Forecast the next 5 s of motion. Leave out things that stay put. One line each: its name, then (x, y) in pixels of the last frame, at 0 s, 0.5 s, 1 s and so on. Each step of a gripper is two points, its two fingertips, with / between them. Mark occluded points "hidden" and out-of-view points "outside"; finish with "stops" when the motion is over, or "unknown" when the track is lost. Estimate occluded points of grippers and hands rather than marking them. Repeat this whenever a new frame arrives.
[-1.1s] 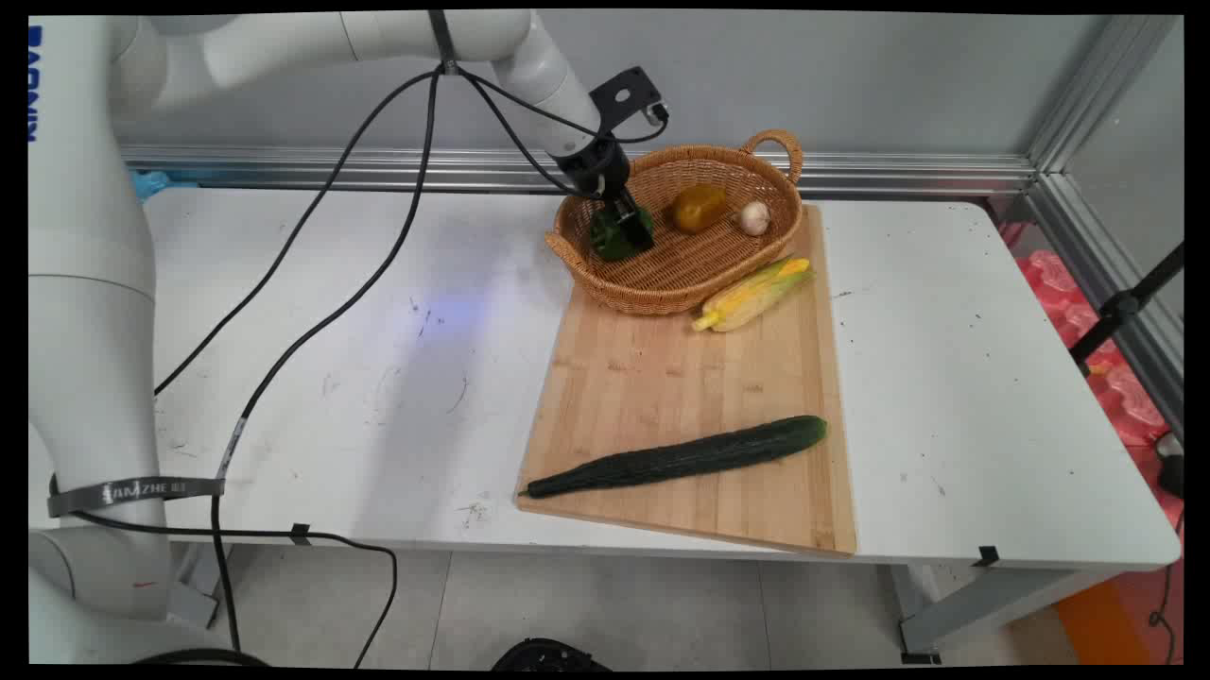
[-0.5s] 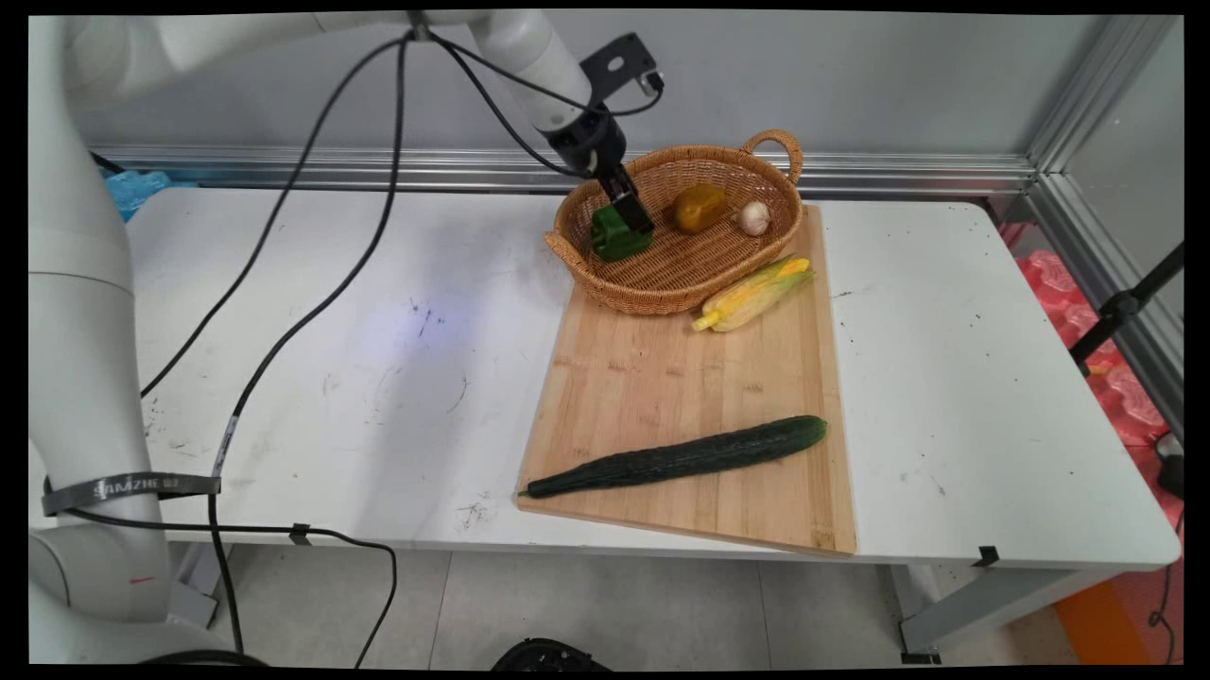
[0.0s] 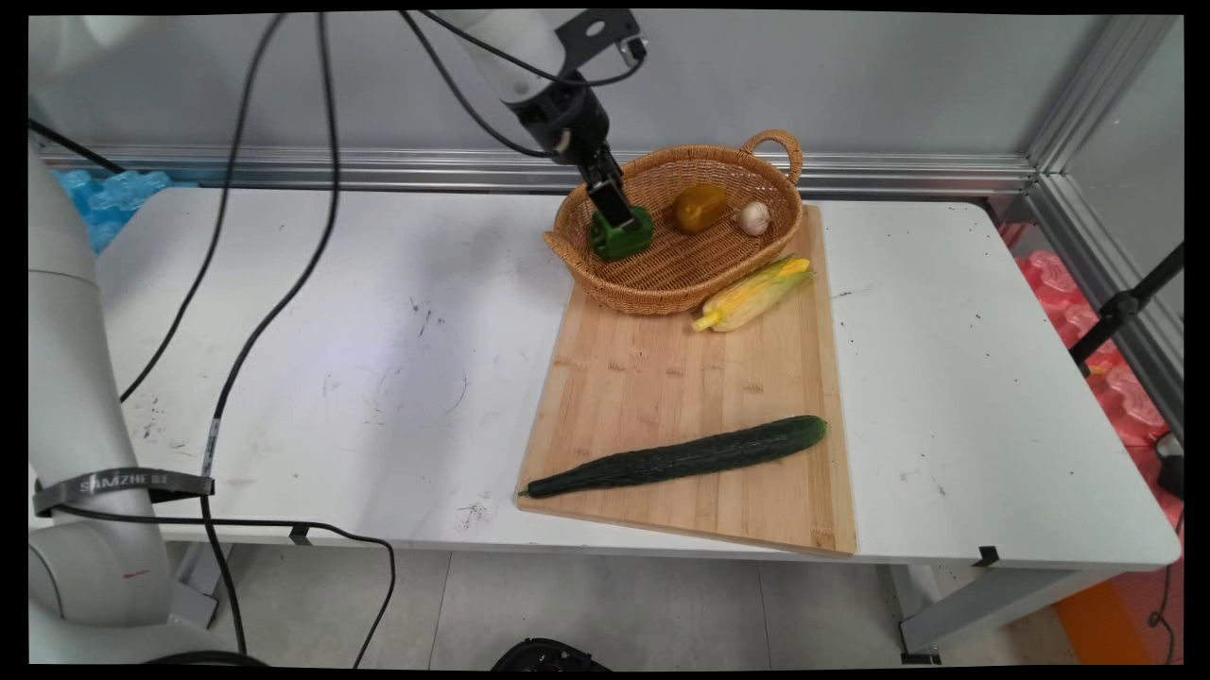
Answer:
long dark green cucumber: (683, 457) (683, 457) (683, 457) (683, 457) (683, 457) (683, 457) (683, 457) (685, 454) (689, 406) (707, 310) (749, 236)
black two-finger gripper: (624, 227)/(616, 183) (580, 267)/(581, 206) (534, 303)/(544, 236) (546, 368)/(552, 296) (602, 434)/(600, 358) (666, 483)/(656, 408) (696, 500)/(684, 436) (702, 477)/(694, 441) (705, 427)/(698, 393) (725, 330)/(717, 297) (765, 253)/(757, 221)

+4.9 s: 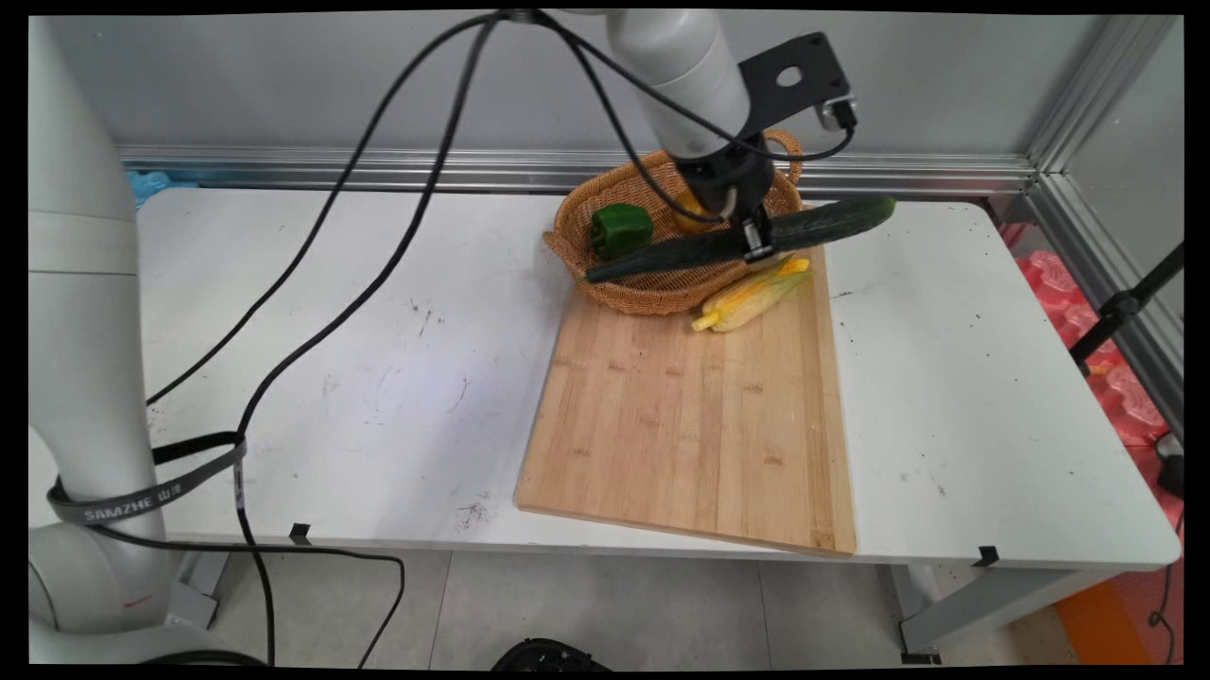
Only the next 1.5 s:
long dark green cucumber: (747, 238) (767, 222) (767, 220) (751, 225)
black two-finger gripper: (762, 255)/(754, 223) (782, 238)/(774, 209) (781, 234)/(773, 207) (761, 238)/(752, 212)

